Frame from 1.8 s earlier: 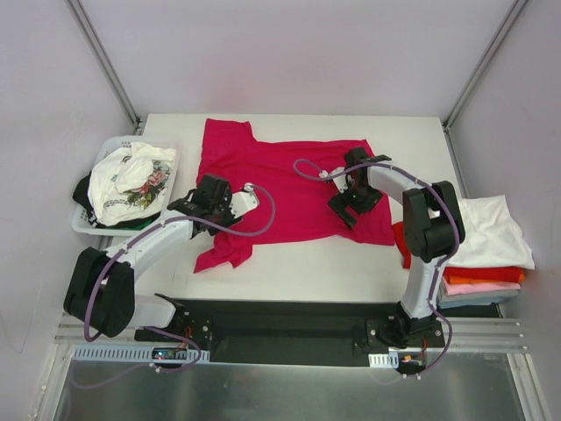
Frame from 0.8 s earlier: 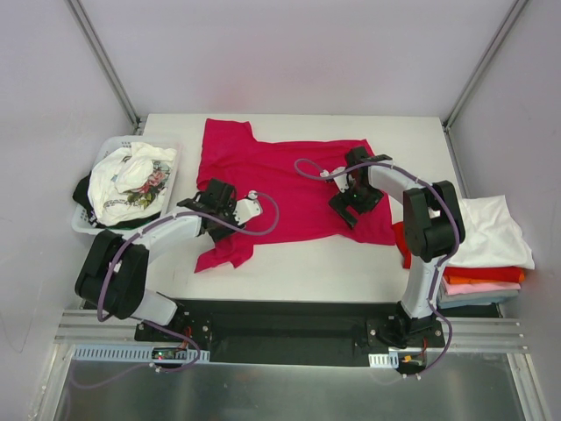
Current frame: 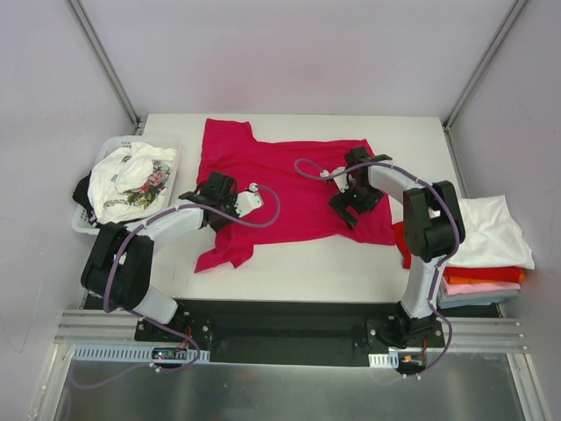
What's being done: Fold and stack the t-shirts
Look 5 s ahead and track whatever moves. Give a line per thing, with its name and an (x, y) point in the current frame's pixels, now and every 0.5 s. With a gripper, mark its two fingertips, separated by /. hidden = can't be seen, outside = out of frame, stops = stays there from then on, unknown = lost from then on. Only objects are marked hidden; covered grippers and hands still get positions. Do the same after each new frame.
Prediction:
robot's left gripper: (221, 219)/(223, 222) (221, 217)/(223, 223) (219, 213)/(225, 225) (221, 209)/(226, 219) (219, 216)/(220, 217) (202, 212)/(202, 213) (186, 208)/(187, 209) (174, 193)/(182, 211) (185, 184)/(198, 206) (202, 225)/(210, 248) (203, 236)/(211, 259)

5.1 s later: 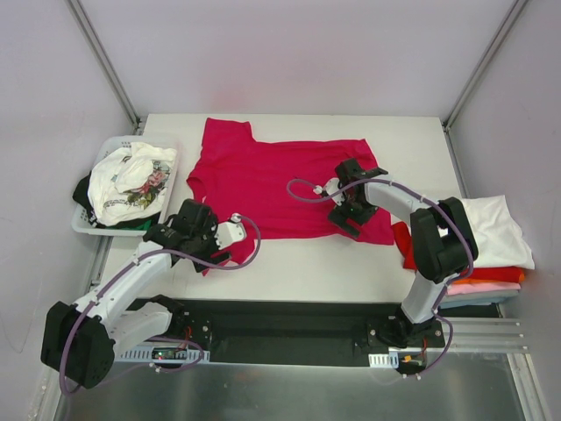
robot's left gripper: (203, 239)/(211, 261) (206, 245)/(212, 263) (206, 246)/(212, 264) (206, 246)/(212, 264) (206, 247)/(212, 265) (206, 248)/(212, 265) (210, 250)/(215, 264) (210, 250)/(214, 261) (210, 254)/(211, 257) (210, 255)/(210, 256) (208, 225)/(209, 226)
robot's right gripper: (356, 236)/(372, 214) (358, 236)/(374, 214) (365, 241)/(381, 219) (363, 250)/(378, 228) (362, 249)/(378, 228) (363, 246)/(379, 227) (363, 245)/(378, 228) (367, 241)/(375, 231) (368, 239)/(374, 233) (371, 236)/(371, 236) (378, 223)/(378, 223)

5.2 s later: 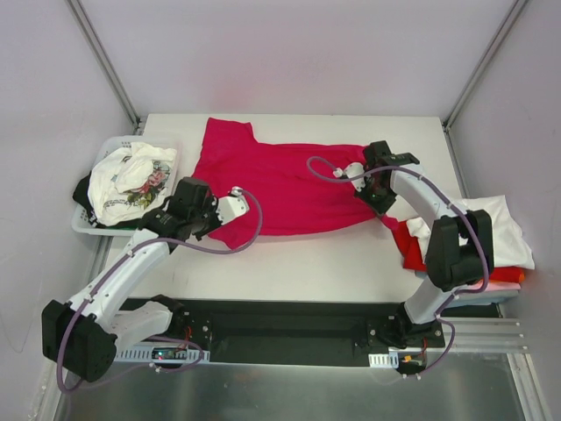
robot's left gripper: (210, 221)/(210, 222) (211, 203)/(211, 204) (207, 188)/(207, 189) (211, 180)/(211, 180) (213, 173)/(213, 173) (214, 171)/(214, 172) stops
robot's right gripper: (379, 216)/(379, 216) (377, 203)/(377, 203) (377, 195)/(377, 195) (376, 190)/(376, 190) (373, 194)/(373, 194) (372, 187)/(372, 187) (367, 185)/(369, 181) (367, 182)/(370, 177) (370, 192)/(374, 186) (367, 194)/(371, 189) (362, 186)/(365, 181)

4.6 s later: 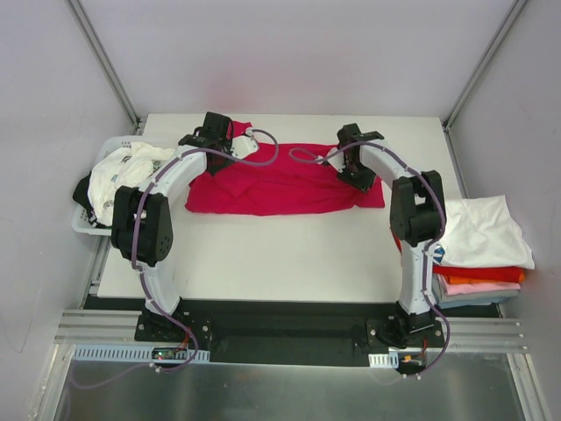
robot's left gripper: (213, 165)/(213, 165) (214, 167)/(214, 168) (213, 165)/(213, 166) (205, 157)/(213, 173) (216, 171)/(225, 189) (224, 178)/(231, 195) (232, 180)/(238, 197) (238, 180)/(244, 196) (239, 188)/(243, 198) (241, 183)/(241, 183) (236, 153)/(237, 155)
robot's right gripper: (366, 193)/(369, 188) (361, 185)/(364, 179) (360, 182)/(364, 175) (361, 188)/(366, 180) (362, 190)/(367, 182) (362, 193)/(367, 185) (363, 194)/(370, 183) (366, 192)/(373, 181) (367, 193)/(374, 182) (367, 196)/(374, 185) (367, 197)/(374, 187)

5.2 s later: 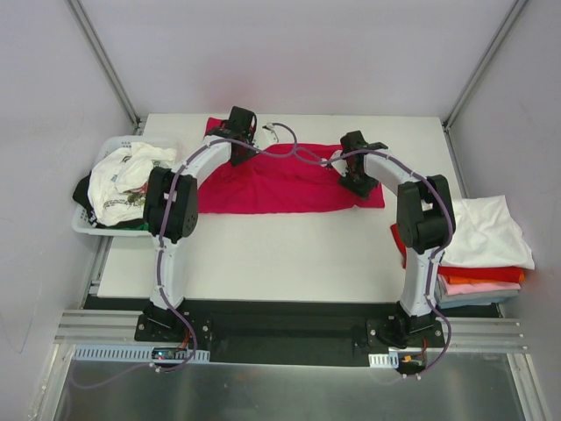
robot's left gripper: (234, 153)/(237, 160) (230, 154)/(236, 168) (222, 151)/(232, 166) (228, 168)/(236, 182) (225, 164)/(233, 178) (226, 167)/(233, 180) (227, 172)/(233, 183) (230, 178)/(233, 183) (231, 180)/(231, 180) (230, 169)/(230, 169) (229, 157)/(229, 157)

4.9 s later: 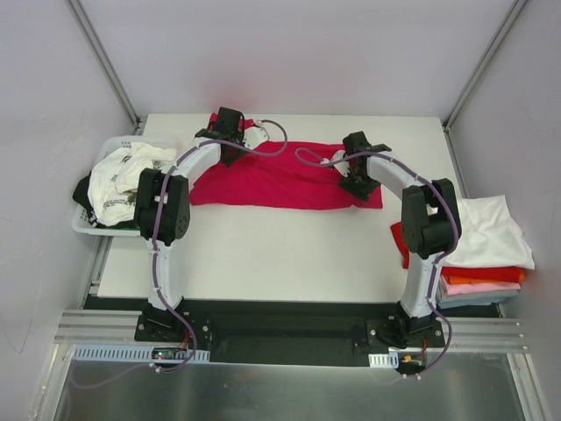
robot's left gripper: (229, 157)/(229, 157) (227, 150)/(228, 152) (225, 147)/(227, 152) (220, 156)/(227, 167) (218, 157)/(233, 179) (218, 171)/(234, 191) (213, 178)/(230, 196) (214, 189)/(230, 207) (214, 186)/(231, 203) stops
robot's right gripper: (367, 200)/(377, 186) (367, 200)/(377, 186) (367, 200)/(377, 186) (365, 204)/(379, 185) (360, 200)/(378, 179) (355, 192)/(372, 173) (347, 201)/(364, 184) (348, 211)/(365, 195) (349, 215)/(364, 200) (349, 214)/(364, 199) (351, 212)/(367, 196)

